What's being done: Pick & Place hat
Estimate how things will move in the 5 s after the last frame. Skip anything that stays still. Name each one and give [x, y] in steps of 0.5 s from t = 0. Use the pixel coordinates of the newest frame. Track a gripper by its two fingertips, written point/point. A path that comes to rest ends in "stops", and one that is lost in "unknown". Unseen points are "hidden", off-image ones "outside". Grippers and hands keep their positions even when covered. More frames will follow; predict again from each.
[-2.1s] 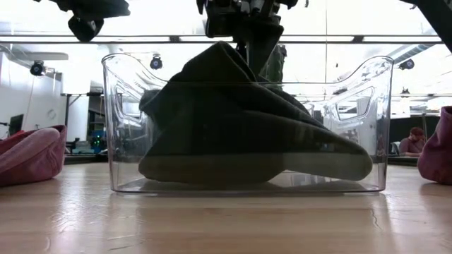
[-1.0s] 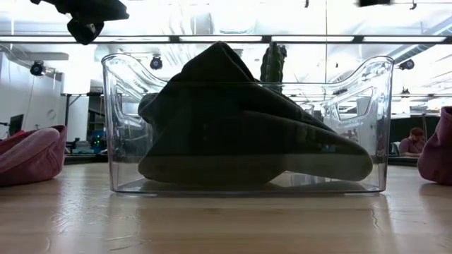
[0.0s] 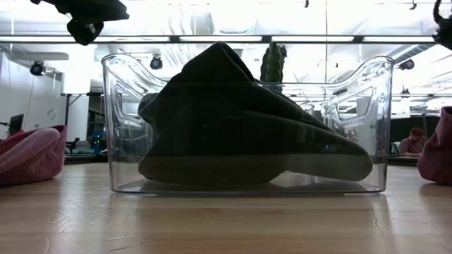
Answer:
pink cap: [439, 146] [440, 146] [440, 146] [440, 148] [439, 150] [436, 116] [431, 5] hidden [268, 30] [237, 79] [237, 107]
robot's right gripper: outside outside outside outside outside outside outside outside [269, 23]/[269, 23] [245, 69]/[245, 70] [239, 83]/[239, 84]

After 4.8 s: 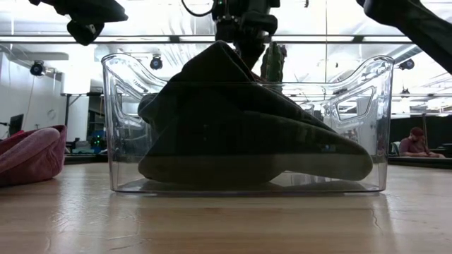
robot's left gripper: [124, 11]/[123, 7] [124, 11]/[123, 7] [124, 11]/[123, 7] [124, 11]/[123, 7] [124, 11]/[123, 7] [118, 6]/outside [89, 25]/[91, 19] outside outside outside outside
robot's right gripper: [240, 78]/[240, 78] [236, 102]/[236, 102] [237, 107]/[237, 107] [244, 109]/[241, 113] [247, 55]/[244, 59] outside [319, 3]/[316, 9] [342, 14]/[339, 20] [350, 8]/[347, 14] stops

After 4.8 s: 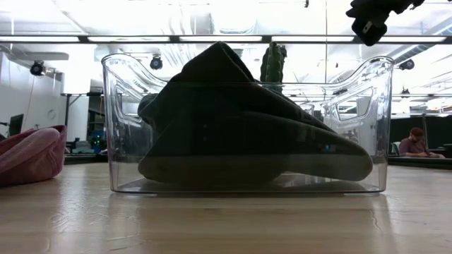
pink cap: [28, 157] [28, 157] [28, 157] [28, 157] [28, 157] [32, 143] [36, 125] [54, 138] [64, 159] [71, 158] [56, 56]
clear plastic bin: [248, 128] [248, 128] [248, 128] [248, 128] [248, 128] [248, 128] [248, 128] [251, 128] [257, 128] [280, 128] [280, 128]
dark green cap: [244, 126] [244, 126] [244, 126] [244, 126] [244, 126] [244, 126] [244, 126] [247, 126] [254, 126] [275, 126] [275, 126]
robot's left gripper: outside outside outside outside outside outside outside outside outside outside [23, 41]/[23, 41]

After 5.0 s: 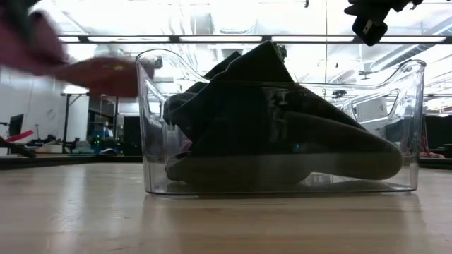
pink cap: [56, 56] [157, 17] [213, 7] [222, 10] [221, 10] [228, 12] [237, 17] [237, 36] [233, 70] [229, 103] [226, 125]
robot's left gripper: [23, 41]/[23, 41] outside outside outside outside outside outside outside [122, 33]/[122, 26] [120, 41]/[120, 35] [121, 41]/[121, 34]
robot's right gripper: [349, 2]/[346, 10] outside outside outside outside outside [241, 7]/[241, 7] [243, 40]/[243, 40] [238, 89]/[238, 89] [243, 107]/[243, 107] [245, 114]/[244, 117]

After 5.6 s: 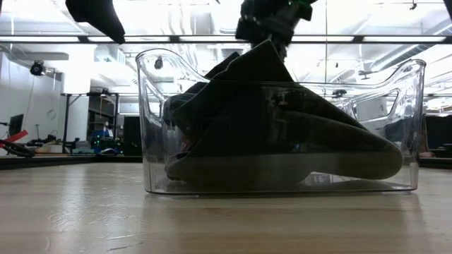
robot's left gripper: [123, 40]/[123, 33] [128, 38]/[129, 31] [128, 38]/[129, 31] [135, 36]/[136, 32] [141, 47]/[146, 46] [194, 54]/[198, 50] [185, 51]/[191, 45] [181, 64]/[189, 63] [167, 97]/[174, 98] [174, 98]/[182, 98] [181, 105]/[189, 104]
robot's right gripper: [246, 83]/[244, 86] [223, 97]/[223, 97] [223, 106]/[223, 106] [228, 67]/[228, 67] [234, 71]/[235, 72] [262, 43]/[263, 46] [285, 1]/[285, 4] [290, 5]/[290, 7] outside/[297, 3] [296, 3]/[296, 5] [296, 4]/[296, 7]

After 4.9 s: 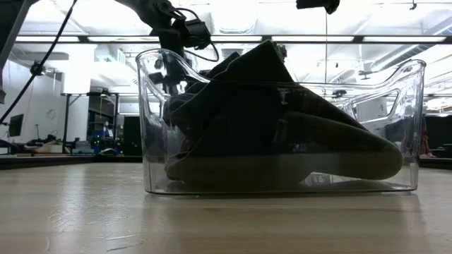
robot's left gripper: [180, 103]/[187, 102] [169, 109]/[177, 109] [173, 106]/[181, 105] [176, 107]/[184, 106] [181, 125]/[190, 123] [183, 129]/[192, 126] [184, 136]/[193, 133] [183, 152]/[191, 150] [182, 145]/[182, 145] [168, 92]/[168, 92] [182, 43]/[182, 43]
robot's right gripper: [296, 3]/[296, 6] [304, 4]/[303, 8] [306, 9]/[305, 12] [304, 7]/[304, 10] [303, 8]/[303, 11] [302, 11]/[302, 14] [300, 13]/[300, 16] [300, 13]/[300, 16] [300, 13]/[300, 16] [300, 13]/[300, 16] [284, 7]/[284, 14]

